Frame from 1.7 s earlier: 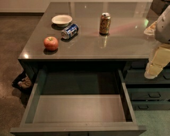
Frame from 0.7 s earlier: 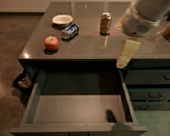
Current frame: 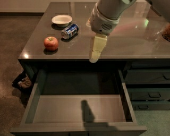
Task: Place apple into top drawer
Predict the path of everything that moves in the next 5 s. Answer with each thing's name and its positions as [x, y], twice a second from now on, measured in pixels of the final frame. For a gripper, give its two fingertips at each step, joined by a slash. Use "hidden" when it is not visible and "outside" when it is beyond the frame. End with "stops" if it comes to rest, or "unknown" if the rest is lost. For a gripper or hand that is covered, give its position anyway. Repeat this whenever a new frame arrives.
robot gripper with yellow fingers: [87, 24]/[93, 61] [82, 24]/[88, 59] [74, 24]/[82, 56] [66, 23]/[76, 52] [58, 20]/[71, 48] [50, 19]/[65, 46] [44, 19]/[61, 46] [39, 28]/[55, 53] [35, 32]/[51, 57] [35, 34]/[51, 57] [36, 34]/[51, 57]

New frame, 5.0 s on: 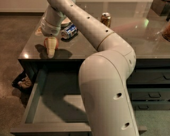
red apple: [51, 44] [51, 44] [51, 44] [51, 44] [51, 44] [51, 43] [51, 43] [51, 43] [54, 40] [61, 37] [72, 39]
robot gripper with yellow fingers: [36, 34]/[51, 57] [37, 34]/[52, 56] [38, 35]/[52, 56] [41, 35]/[54, 55] [44, 36]/[55, 54] [47, 38]/[53, 51] [48, 39]/[53, 50] [48, 39]/[53, 50] [50, 36]/[56, 48] [56, 32]/[62, 46] [65, 33]/[72, 49]

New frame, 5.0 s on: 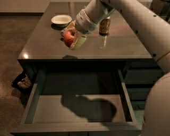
red apple: [72, 39] [73, 43] [76, 47] [79, 55] [79, 64] [79, 72] [78, 81] [80, 83] [84, 85] [86, 88] [88, 92]
robot gripper with yellow fingers: [65, 33]/[72, 49] [66, 36]/[74, 52] [69, 40]/[77, 57] [71, 47]/[80, 68] [72, 56]/[80, 77] [71, 65]/[79, 84] [70, 73]/[79, 92] [72, 75]/[80, 94] [77, 79]/[84, 96] [80, 82]/[87, 98] [82, 86]/[88, 102]

